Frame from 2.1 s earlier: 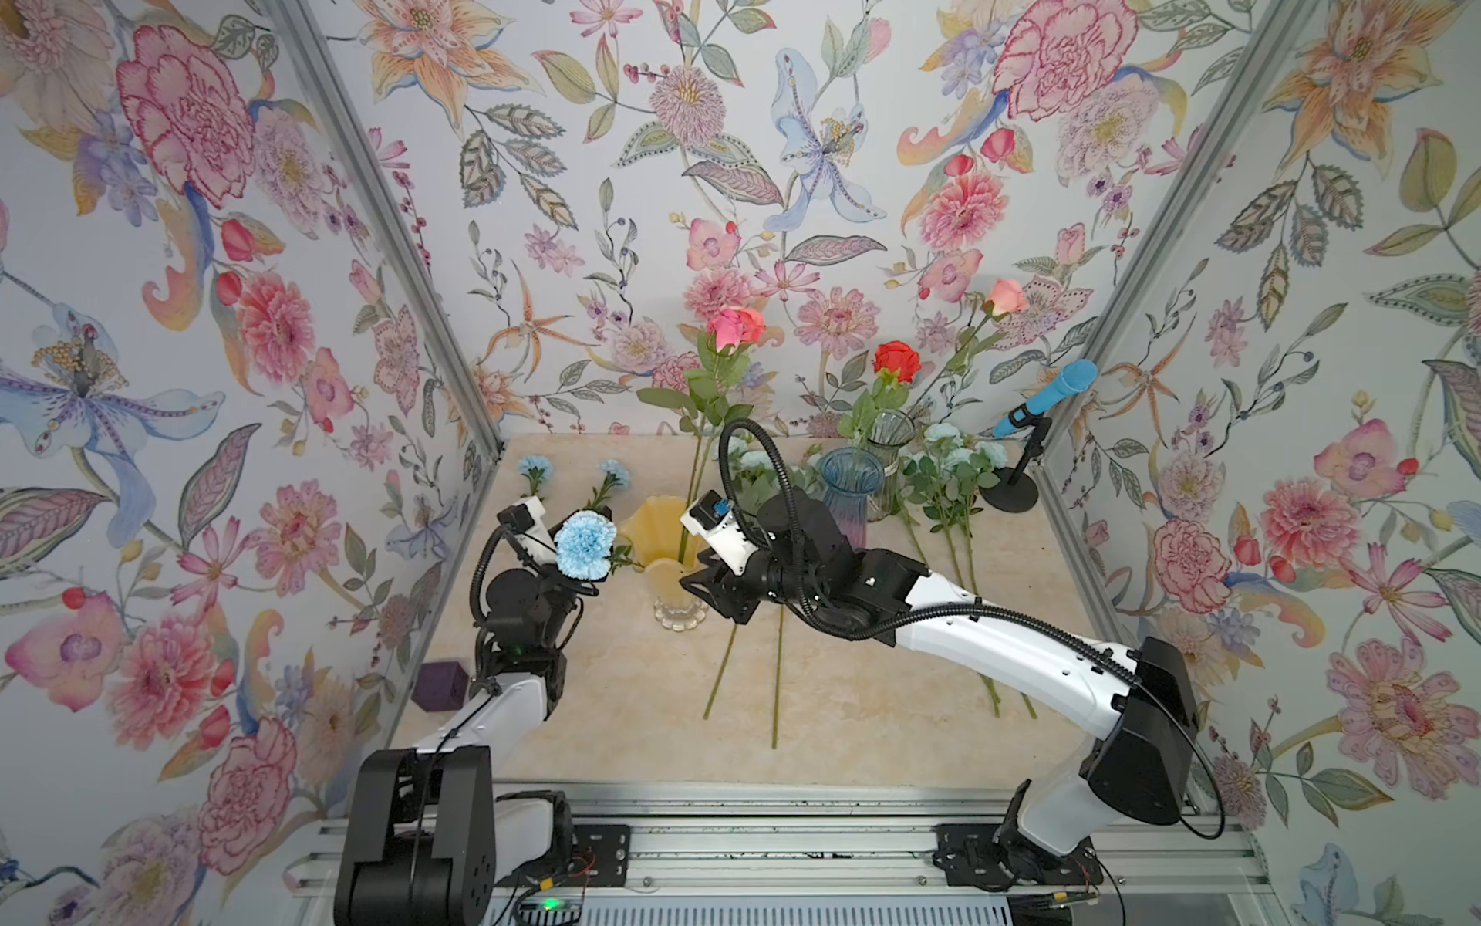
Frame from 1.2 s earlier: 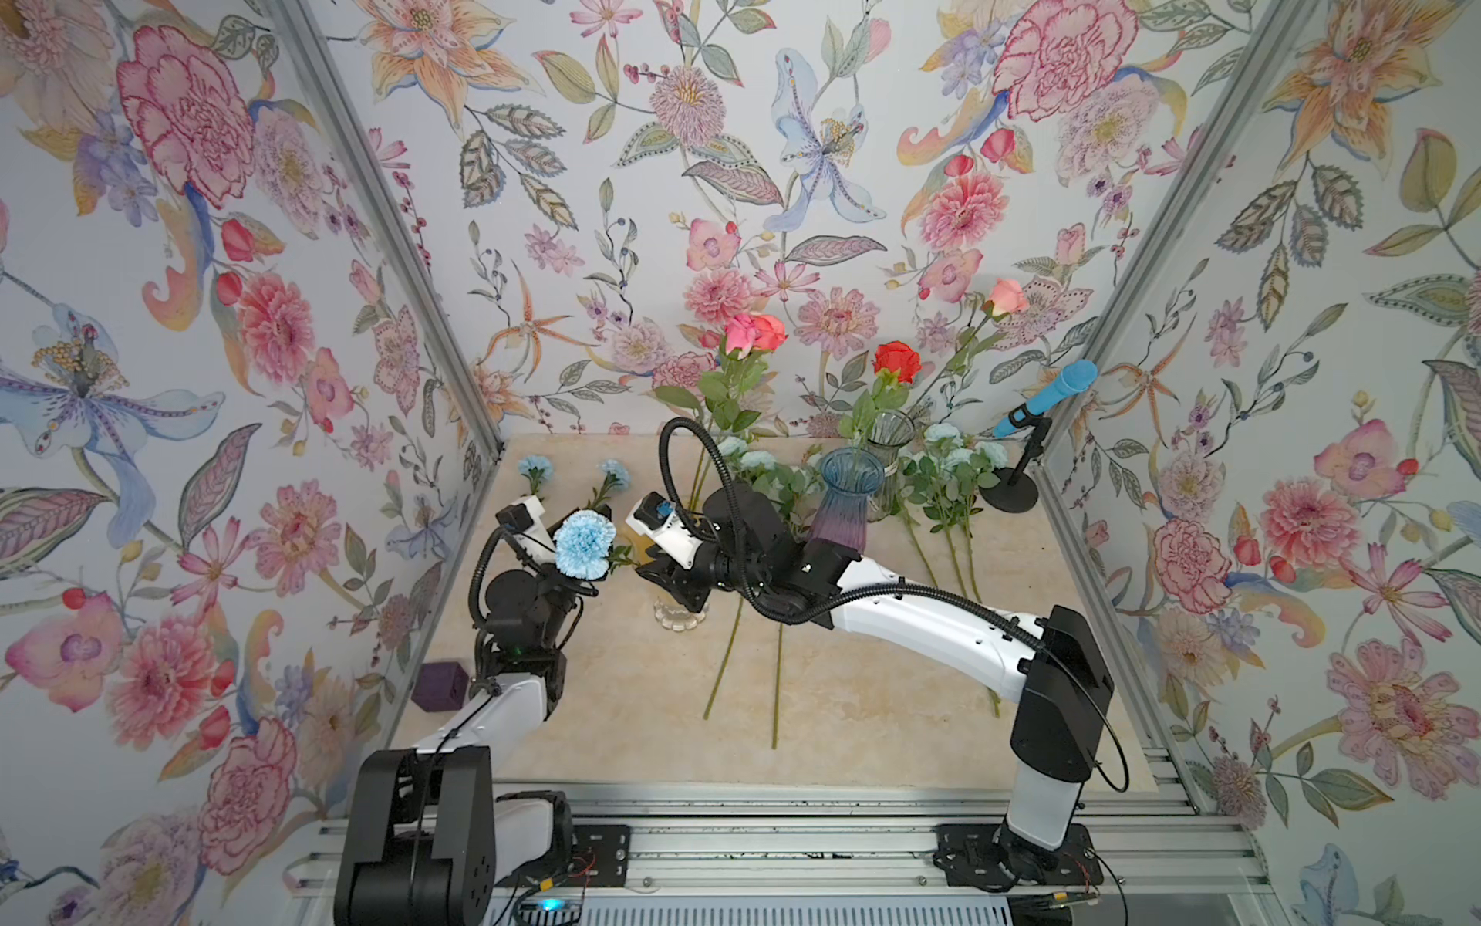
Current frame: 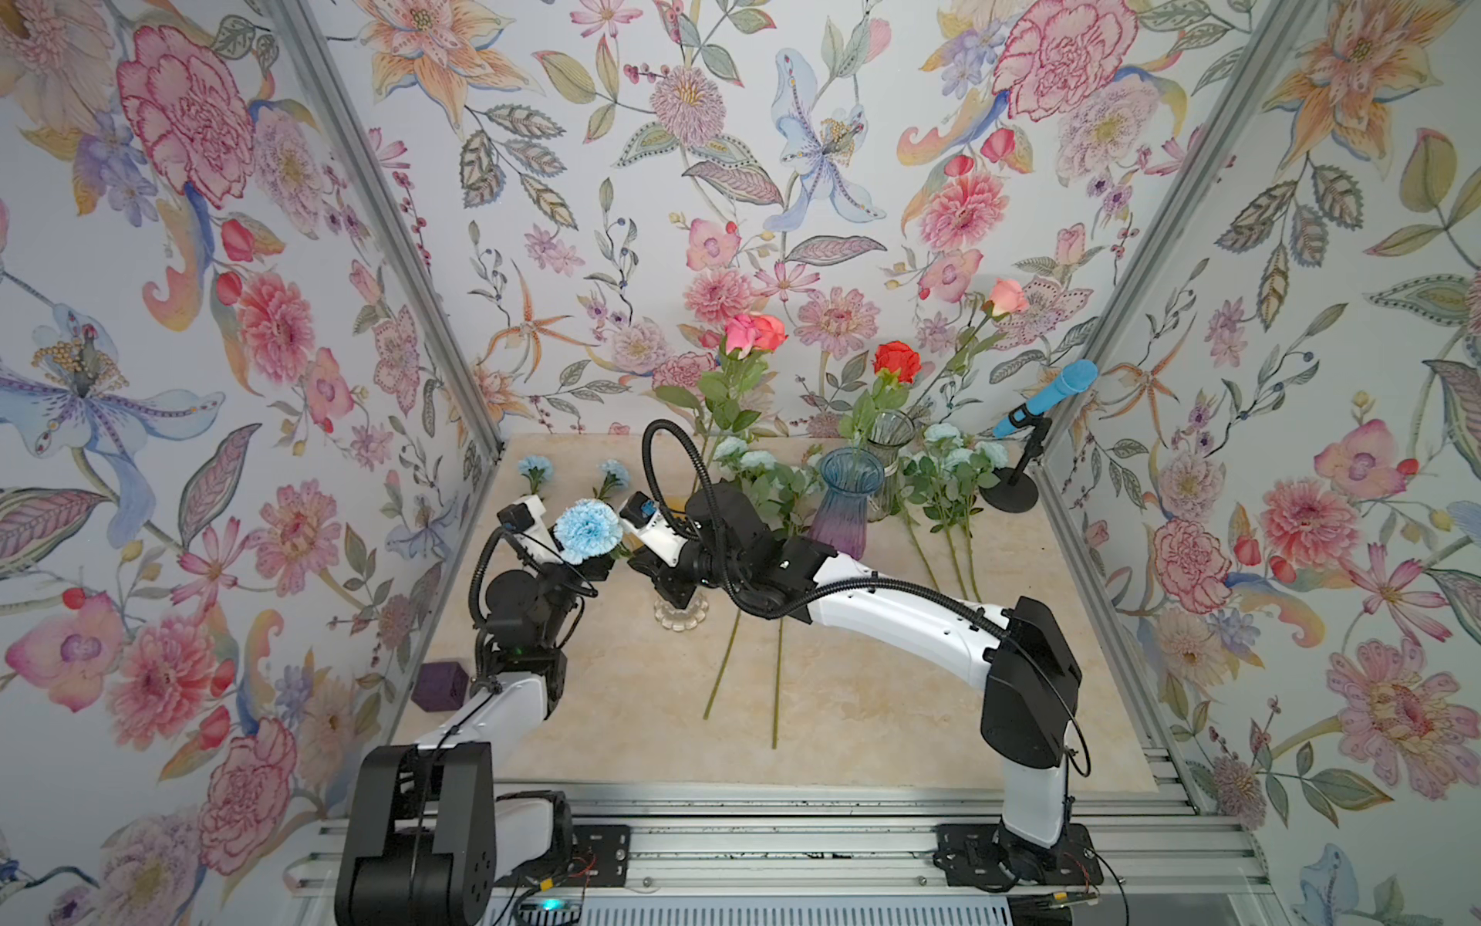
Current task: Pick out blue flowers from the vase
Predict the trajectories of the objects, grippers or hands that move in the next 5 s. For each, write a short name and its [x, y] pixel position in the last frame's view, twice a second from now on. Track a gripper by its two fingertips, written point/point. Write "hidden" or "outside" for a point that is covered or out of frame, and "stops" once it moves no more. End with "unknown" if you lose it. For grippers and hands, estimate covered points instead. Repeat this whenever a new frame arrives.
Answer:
light blue carnation: [609, 546] [616, 516] [640, 461] [683, 387] [737, 354] [753, 363] [725, 389] [688, 417] stops
robot's left gripper: [585, 510]/[611, 508] [584, 510]/[611, 507] [582, 510]/[612, 507] [577, 509]/[614, 506] [568, 506]/[607, 505] [635, 461]/[672, 483] [690, 474]/[714, 502] [701, 485]/[715, 505] [702, 492]/[714, 509] [698, 491]/[703, 498] [696, 486]/[702, 494]
robot's right gripper: [629, 562]/[633, 556] [637, 543]/[638, 541] [660, 485]/[661, 485] [680, 403]/[681, 402] [719, 395]/[719, 395] [750, 416]/[750, 416] [717, 452]/[718, 452] [688, 479]/[689, 479] stops

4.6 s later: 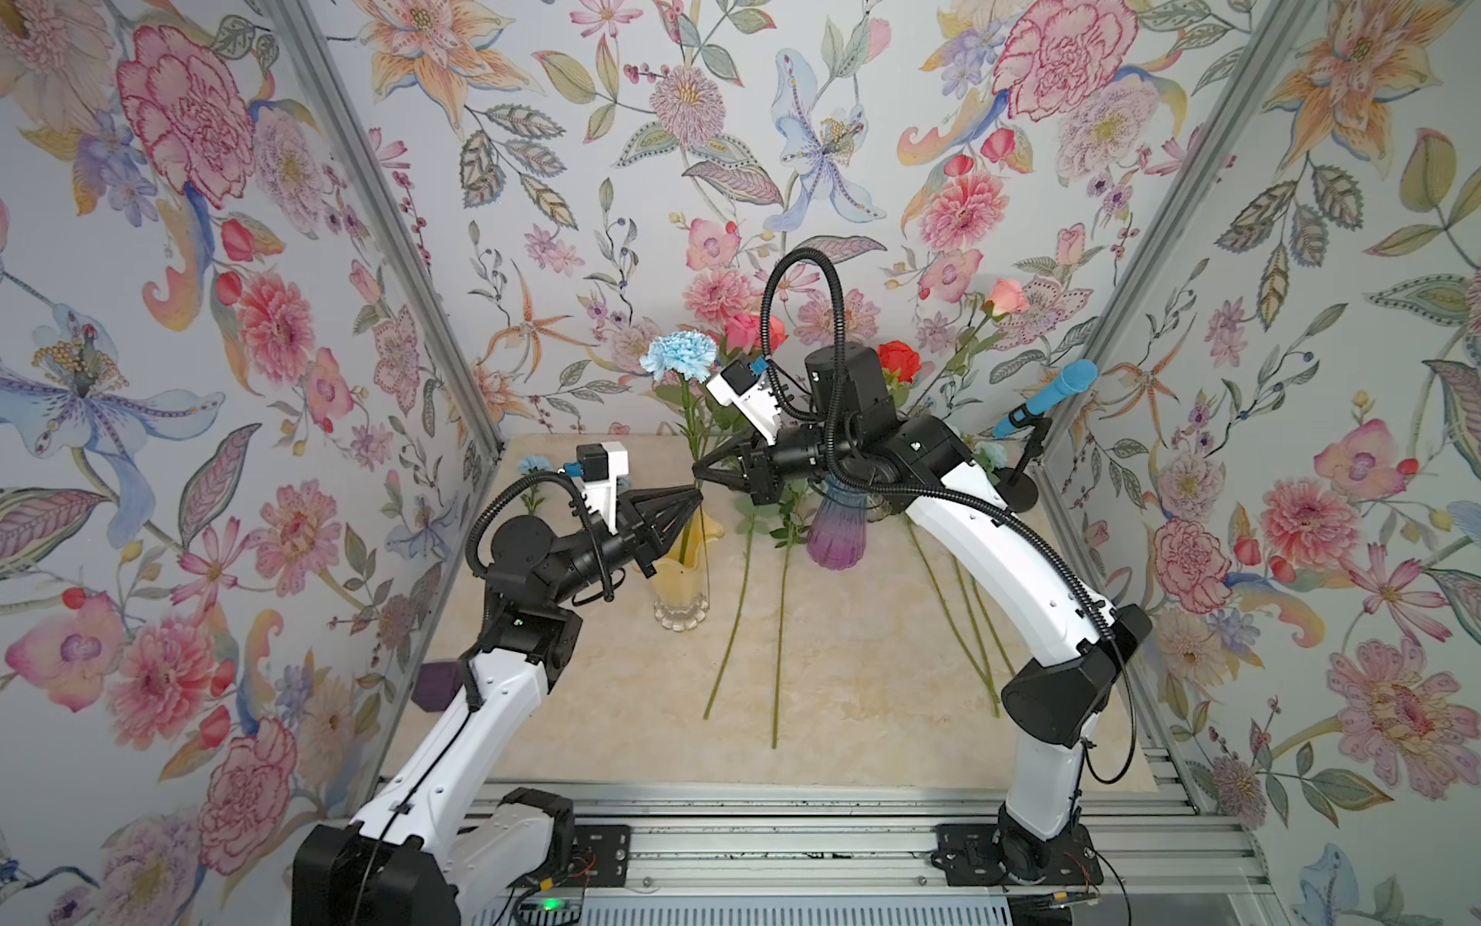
light blue carnation: [690, 414] [685, 415] [681, 416] [690, 417] [692, 419] [674, 484] [654, 556] stops
robot's left gripper: [697, 490]/[702, 496] [697, 488]/[703, 494] [698, 489]/[704, 497] [702, 493]/[704, 497] [703, 494]/[704, 495] [698, 489]/[699, 489] [689, 485]/[690, 485] [644, 459]/[660, 464] [597, 464]/[625, 468] [603, 468]/[642, 474] [639, 525]/[669, 527]
robot's right gripper: [694, 471]/[695, 471] [688, 474]/[688, 474] [683, 476]/[683, 476] [689, 473]/[689, 473] [686, 472]/[686, 472] [715, 475]/[719, 466] [724, 459]/[730, 449] [726, 466]/[735, 452] [709, 524]/[722, 509] [755, 568]/[773, 554] [767, 569]/[786, 552]

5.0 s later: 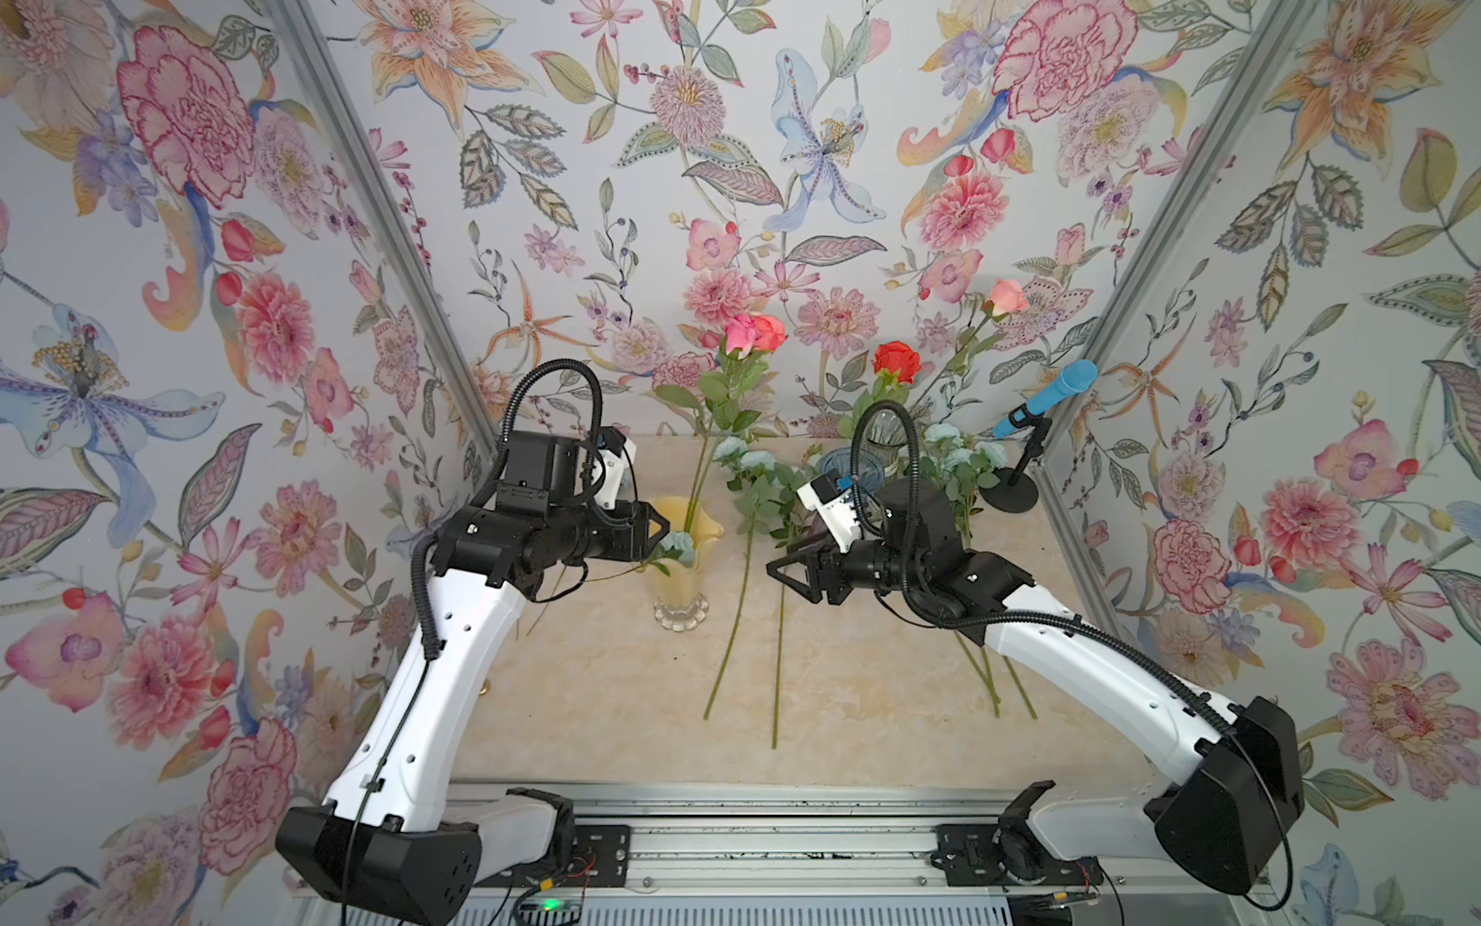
light blue carnation: [650, 558] [650, 558] [650, 558] [650, 555] [654, 519] [660, 475] [673, 475] [680, 476] [661, 489] [652, 496] [633, 492]
robot's left gripper: [639, 525]/[669, 527] [569, 516]/[601, 510] [585, 522]/[615, 519] [596, 521]/[621, 519] [621, 510]/[629, 506] [683, 500]/[657, 489] [670, 495]/[643, 489] [656, 512]/[638, 504] [677, 499]/[655, 491] [667, 495]/[645, 489] [660, 492]/[654, 490]
robot's right gripper: [767, 569]/[787, 552] [665, 601]/[688, 556] [623, 569]/[639, 537] [634, 545]/[634, 544] [683, 451]/[683, 450] [670, 442]/[671, 441] [676, 454]/[677, 453] [682, 451]/[683, 450] [659, 469]/[660, 468] [649, 490]/[650, 489] [637, 509]/[639, 506]

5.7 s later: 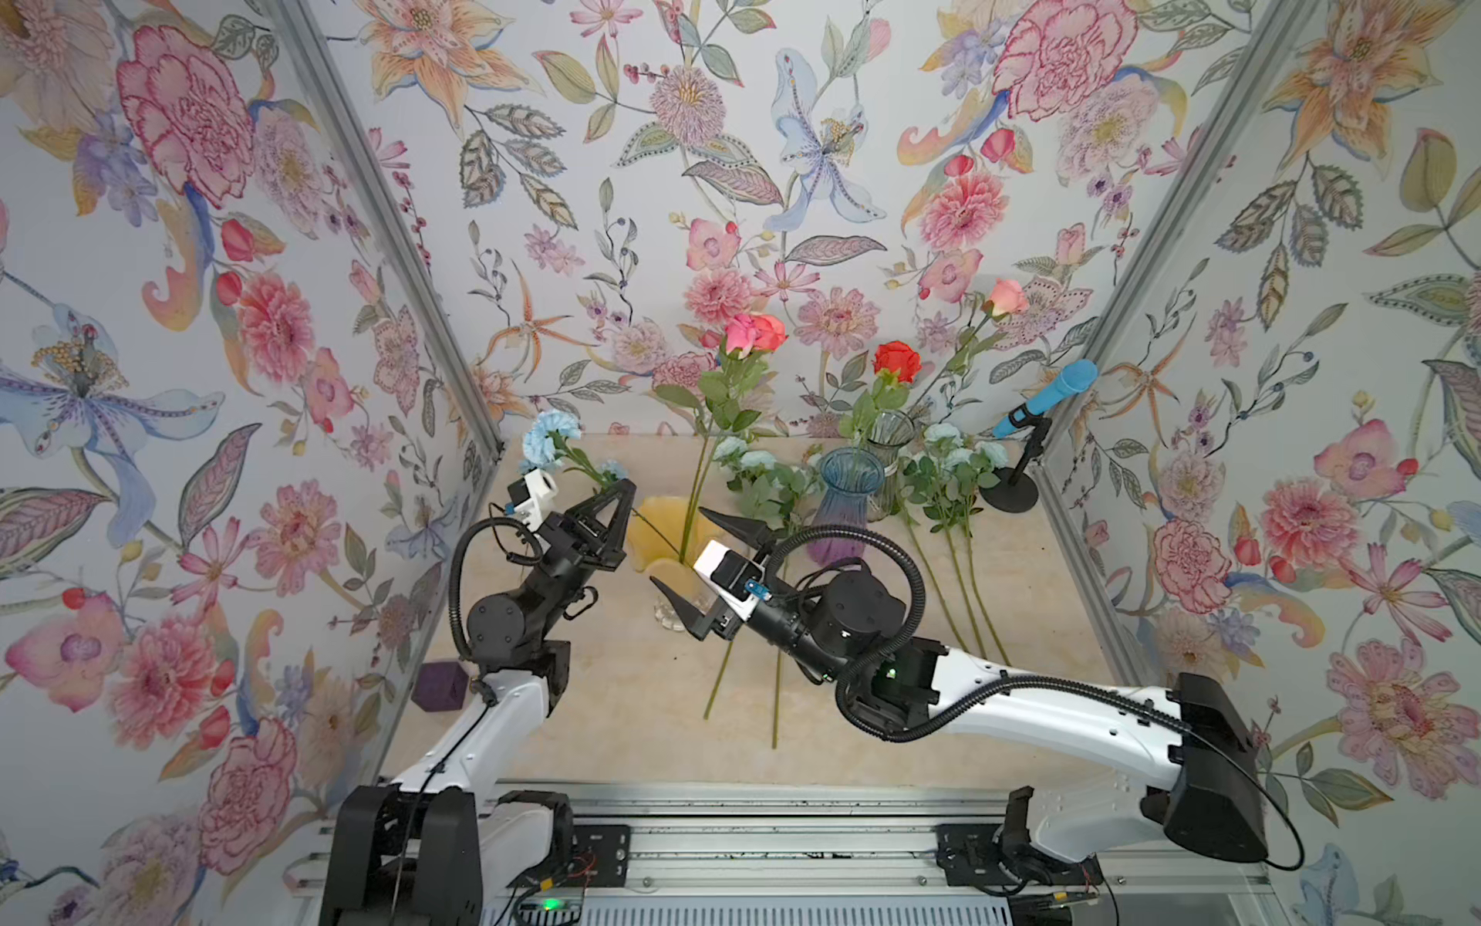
light blue carnation: [592, 475] [543, 391] [547, 405] [595, 487] hidden hidden hidden [616, 509] stops
robot's left gripper: [631, 484]/[630, 483] [567, 380]/[568, 379] [560, 457]/[562, 457] [601, 493]/[603, 493] [606, 537]/[609, 538] [582, 516]/[615, 531] [532, 464]/[586, 467] [488, 544]/[549, 526] [475, 605]/[540, 587] [481, 599]/[548, 582] [485, 587]/[553, 574]
robot's right gripper: [653, 576]/[699, 512] [783, 591]/[837, 533] [825, 556]/[878, 518] [818, 554]/[869, 520] [820, 551]/[870, 519] [819, 552]/[868, 520] [821, 550]/[871, 519] [942, 506]/[1006, 504] [989, 580]/[1051, 595] [968, 577]/[1027, 589] [949, 576]/[1009, 580]

